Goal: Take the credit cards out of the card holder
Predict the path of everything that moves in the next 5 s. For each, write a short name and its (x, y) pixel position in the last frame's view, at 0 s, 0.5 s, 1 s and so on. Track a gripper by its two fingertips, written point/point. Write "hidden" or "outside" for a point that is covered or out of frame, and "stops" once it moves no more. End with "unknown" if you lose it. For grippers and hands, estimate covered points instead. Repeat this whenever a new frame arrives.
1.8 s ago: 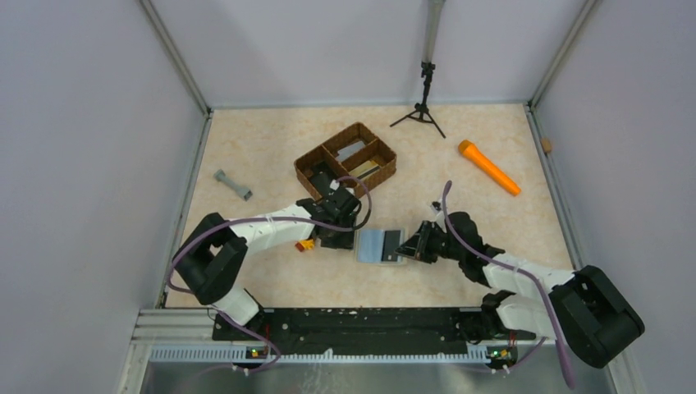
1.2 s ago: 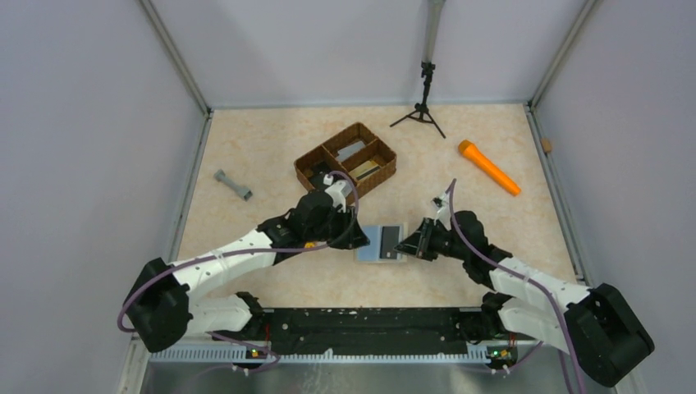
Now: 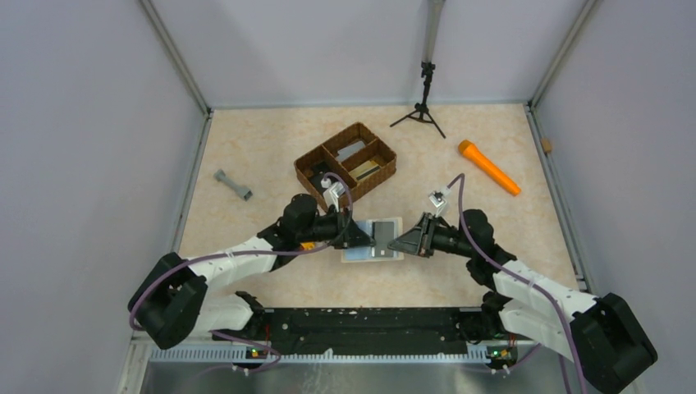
card holder with blue sleeves: (372, 241) (374, 240) (376, 239) (377, 240) (378, 240) (380, 239) (381, 239) (386, 236) (396, 230) (410, 223) (412, 223)
black credit card: (383, 239) (384, 238) (386, 237) (386, 238) (387, 237) (385, 238) (381, 238) (378, 237) (367, 222) (347, 194) (336, 187)
black credit card: hidden hidden hidden hidden hidden hidden (390, 236) (394, 233) (404, 227) (417, 221) (420, 221)
robot's left gripper: (375, 242)/(375, 242) (376, 241)/(376, 241) (370, 239)/(370, 239) (377, 243)/(378, 242) (380, 242)/(380, 242) (376, 240)/(376, 240) (373, 240)/(374, 240) (377, 238)/(378, 238) (363, 232)/(363, 232) (338, 178)/(338, 178) (326, 177)/(326, 177)
robot's right gripper: (388, 244)/(389, 244) (387, 236)/(388, 236) (388, 235)/(389, 236) (388, 236)/(388, 236) (388, 234)/(389, 234) (390, 234)/(390, 234) (391, 234)/(391, 234) (391, 234)/(391, 234) (410, 223)/(410, 224) (422, 214)/(423, 215) (422, 219)/(423, 219)

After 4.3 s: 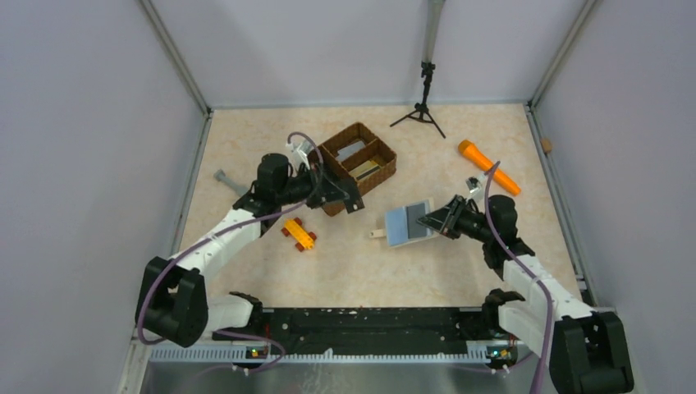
card holder with blue sleeves: (409, 223) (412, 223) (414, 223) (411, 220) (400, 220) (400, 226) (400, 235) (399, 245) (396, 252) stops
black credit card: (351, 196) (339, 189) (328, 182) stops
black credit card: (416, 221) (419, 221) (422, 221) (418, 218) (410, 218) (409, 224) (409, 233) (408, 244) (404, 252) stops
robot's left gripper: (348, 196)/(348, 196) (332, 176)/(332, 176) (322, 167)/(325, 165) (306, 178)/(325, 166) (341, 227)/(356, 226) (362, 235)/(374, 235) (373, 233)/(386, 235) (380, 240)/(380, 240) (378, 248)/(378, 248) stops
robot's right gripper: (419, 219)/(420, 219) (422, 217)/(423, 218) (422, 219)/(424, 219) (419, 215)/(421, 216) (412, 215)/(412, 216) (412, 222)/(412, 223) (409, 232)/(409, 232) (409, 241)/(411, 242) (411, 248)/(412, 249) stops

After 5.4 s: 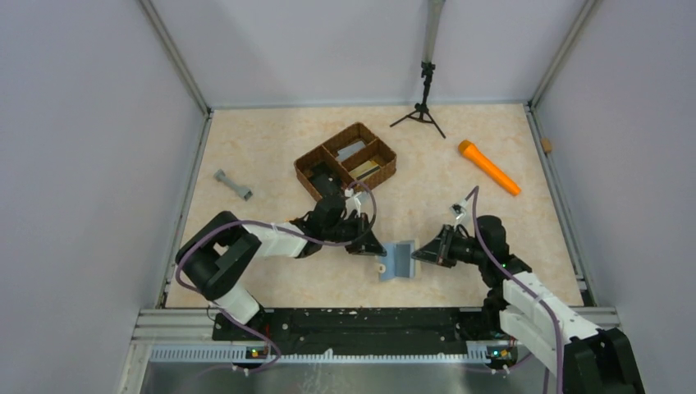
black credit card: (402, 260) (405, 261) (407, 261) (401, 265) (401, 266) (397, 262) (394, 260) (392, 260) (386, 261) (386, 261) (393, 255)
robot's right gripper: (413, 255)/(413, 255) (413, 255)/(413, 255) (415, 253)/(416, 253) (408, 256)/(414, 257) (411, 264)/(413, 264) (410, 260)/(411, 260) (409, 259)/(411, 259) (407, 258)/(409, 259) (408, 259)/(422, 261) (414, 252)/(427, 253) (404, 252)/(408, 252)

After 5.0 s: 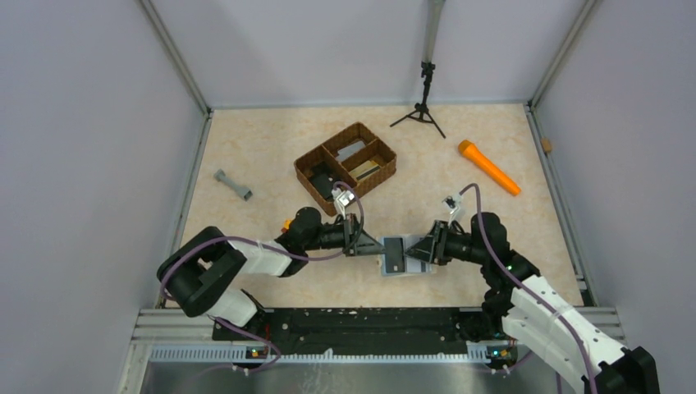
card holder with blue sleeves: (407, 256) (401, 256) (404, 257) (404, 256) (404, 255) (403, 255) (381, 246) (334, 226) (299, 211) (282, 205) (285, 207)
black credit card: (394, 255) (391, 255) (394, 257) (394, 257) (396, 256) (397, 255) (397, 245) (387, 208) (362, 164) (333, 166) (324, 175)
robot's left gripper: (386, 249)/(386, 249) (381, 250)/(381, 250) (386, 253)/(386, 253) (385, 252)/(385, 252) (385, 252)/(385, 252) (383, 251)/(383, 251) (370, 247)/(370, 247) (325, 232)/(325, 232) (291, 208)/(291, 208) (273, 209)/(273, 209) (276, 211)/(276, 211)
robot's right gripper: (404, 252)/(407, 252) (400, 255)/(403, 255) (400, 255)/(403, 255) (401, 253)/(402, 253) (404, 251)/(404, 251) (406, 249)/(406, 249) (407, 242)/(407, 242) (397, 207)/(397, 207) (366, 157)/(366, 157) (331, 156)/(331, 156) (324, 174)/(329, 172)

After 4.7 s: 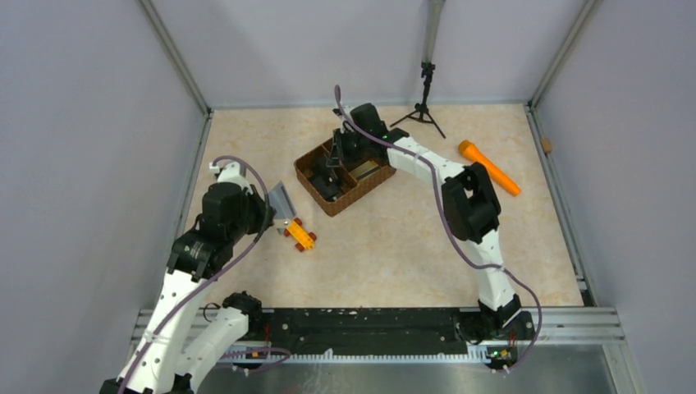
card holder with blue sleeves: (280, 205) (290, 208) (322, 219) (353, 225) (362, 234) (372, 238) (372, 243) (371, 246) (372, 247) stops
robot's left gripper: (273, 210)/(273, 210) (281, 213)/(281, 213) (311, 219)/(311, 219) (335, 222)/(335, 222) (340, 232)/(340, 232) (330, 220)/(340, 222) (328, 228)/(333, 229) (363, 242)/(367, 243) (374, 246)/(375, 246) stops
robot's right gripper: (327, 165)/(327, 165) (322, 172)/(332, 169) (346, 181)/(367, 175) (377, 219)/(395, 211) (382, 233)/(385, 230) (393, 234)/(393, 234) (388, 242)/(388, 242) (387, 242)/(387, 242) (388, 244)/(389, 244) stops

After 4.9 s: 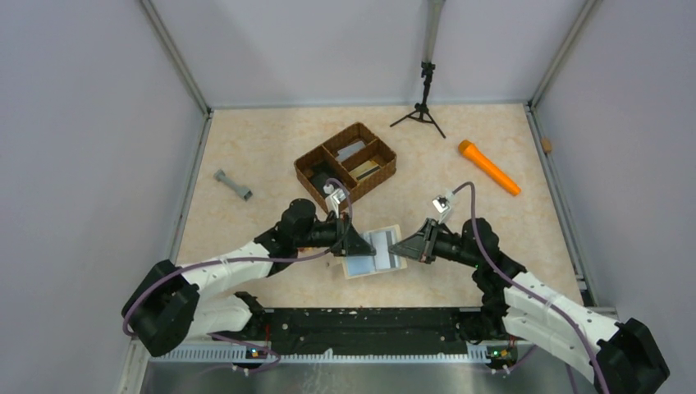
card holder with blue sleeves: (373, 251) (376, 249) (376, 254) (377, 256) (378, 256) (380, 254) (382, 252) (386, 265) (389, 270) (388, 267) (382, 261)
robot's left gripper: (376, 251)/(376, 251) (375, 249)/(375, 249) (377, 252)/(380, 252) (380, 257)/(380, 257) (382, 254)/(384, 253) (383, 251)/(384, 250) (382, 249)/(382, 249) (380, 242)/(380, 242) (382, 266)/(383, 266) (386, 269)/(389, 269) (365, 251)/(368, 250)
robot's right gripper: (390, 248)/(390, 248) (393, 247)/(394, 247) (391, 249)/(391, 249) (391, 249)/(391, 249) (394, 248)/(395, 248) (395, 246)/(395, 245) (394, 245)/(395, 244) (396, 263)/(396, 263) (402, 264)/(403, 265) (405, 269)/(408, 270) (389, 256)/(392, 256)

